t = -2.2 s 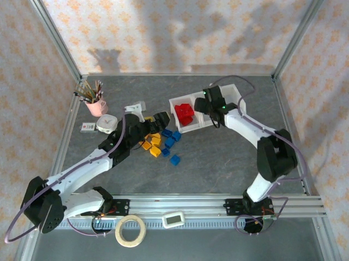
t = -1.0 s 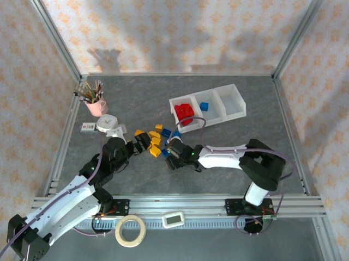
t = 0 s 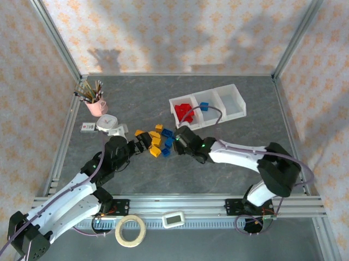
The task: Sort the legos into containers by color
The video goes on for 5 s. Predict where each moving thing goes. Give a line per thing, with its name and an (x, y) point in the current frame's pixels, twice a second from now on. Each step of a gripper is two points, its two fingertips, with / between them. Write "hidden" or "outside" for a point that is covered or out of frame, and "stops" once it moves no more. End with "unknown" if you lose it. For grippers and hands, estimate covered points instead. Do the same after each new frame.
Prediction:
robot's left gripper: (133, 141)/(148, 135) (145, 128)/(161, 123) (154, 121)/(169, 116) (153, 119)/(169, 115) (147, 119)/(162, 115) (136, 130)/(151, 125) (134, 132)/(149, 126) (133, 132)/(148, 127) stops
robot's right gripper: (177, 143)/(182, 142) (204, 111)/(210, 112) (209, 98)/(215, 99) (206, 95)/(216, 97) (196, 111)/(208, 112) (175, 132)/(189, 131) (173, 133)/(187, 136) (175, 131)/(188, 135) (185, 136)/(197, 140) (182, 138)/(191, 139) (187, 138)/(192, 139)

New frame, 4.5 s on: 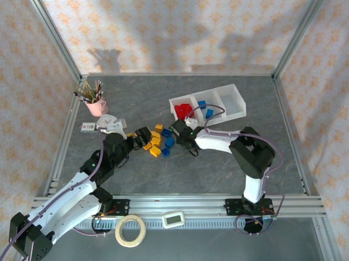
robot's left gripper: (132, 134)/(147, 128) (133, 134)/(148, 129) (140, 133)/(155, 128) (152, 125)/(167, 121) (154, 122)/(169, 118) (152, 120)/(167, 115) (141, 124)/(156, 120) (132, 133)/(147, 127) stops
robot's right gripper: (182, 138)/(191, 139) (186, 138)/(192, 139) (202, 124)/(208, 125) (208, 100)/(213, 101) (208, 97)/(216, 99) (204, 98)/(216, 101) (184, 124)/(198, 124) (168, 138)/(183, 138) (164, 137)/(178, 138) (173, 139)/(184, 140) (172, 142)/(183, 143)

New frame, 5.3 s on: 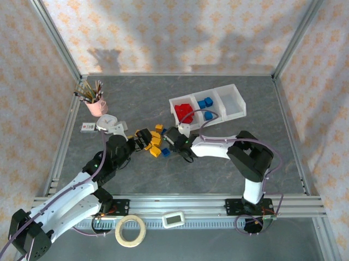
robot's left gripper: (133, 136)/(148, 130) (133, 136)/(148, 130) (138, 130)/(153, 125) (147, 122)/(162, 118) (146, 121)/(161, 116) (138, 126)/(153, 121) (131, 133)/(145, 127) stops
robot's right gripper: (175, 142)/(182, 143) (177, 142)/(182, 143) (192, 120)/(197, 121) (207, 101)/(212, 103) (204, 98)/(215, 100) (182, 119)/(196, 118) (165, 138)/(176, 135) (161, 134)/(172, 131) (161, 130)/(172, 127) (163, 132)/(173, 130) (163, 132)/(172, 130)

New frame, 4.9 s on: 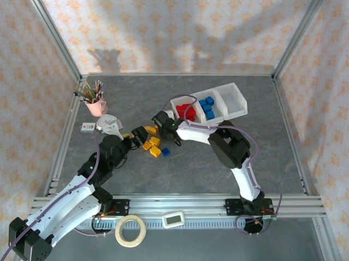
robot's left gripper: (129, 134)/(144, 127) (132, 133)/(147, 127) (145, 130)/(159, 125) (153, 127)/(168, 123) (154, 124)/(168, 120) (144, 126)/(158, 122) (131, 135)/(146, 130) (126, 138)/(141, 131) (125, 138)/(140, 131) (127, 139)/(142, 132) (140, 132)/(155, 127)
robot's right gripper: (164, 132)/(172, 130) (169, 121)/(178, 120) (204, 107)/(213, 109) (209, 103)/(218, 106) (207, 100)/(219, 104) (194, 117)/(208, 118) (168, 150)/(183, 147) (162, 155)/(173, 151) (163, 152)/(170, 149) (167, 149)/(173, 147) (197, 115)/(203, 115)

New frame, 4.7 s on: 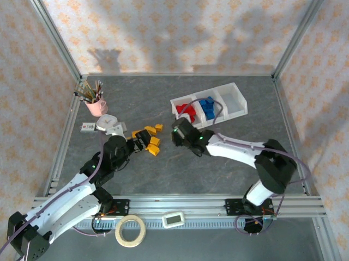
robot's left gripper: (131, 138)/(147, 132) (146, 129)/(161, 124) (151, 124)/(167, 120) (148, 123)/(163, 119) (133, 131)/(148, 126) (124, 136)/(139, 129) (123, 137)/(138, 130) (123, 137)/(138, 130) (124, 137)/(139, 130) (135, 134)/(150, 128) (157, 125)/(172, 121)
robot's right gripper: (176, 135)/(181, 134) (204, 103)/(209, 104) (204, 93)/(213, 96) (196, 99)/(208, 101) (169, 127)/(183, 125) (153, 124)/(165, 123) (154, 123)/(164, 123) (160, 126)/(167, 126) (160, 123)/(166, 123) (189, 106)/(195, 107) (233, 101)/(238, 103)

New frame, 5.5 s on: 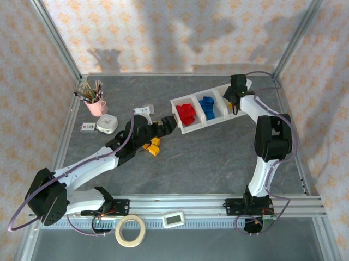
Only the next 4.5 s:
robot's left gripper: (160, 122)/(175, 118) (153, 120)/(168, 116) (132, 132)/(148, 127) (122, 137)/(138, 130) (119, 138)/(135, 131) (119, 139)/(135, 132) (119, 139)/(135, 132) (125, 136)/(141, 130) (145, 128)/(160, 122) (157, 121)/(172, 117)
robot's right gripper: (230, 94)/(239, 99) (214, 98)/(225, 102) (175, 120)/(188, 120) (148, 129)/(162, 128) (148, 131)/(164, 131) (152, 133)/(166, 133) (154, 133)/(165, 132) (160, 111)/(171, 112) (205, 100)/(216, 104) (224, 94)/(234, 99)

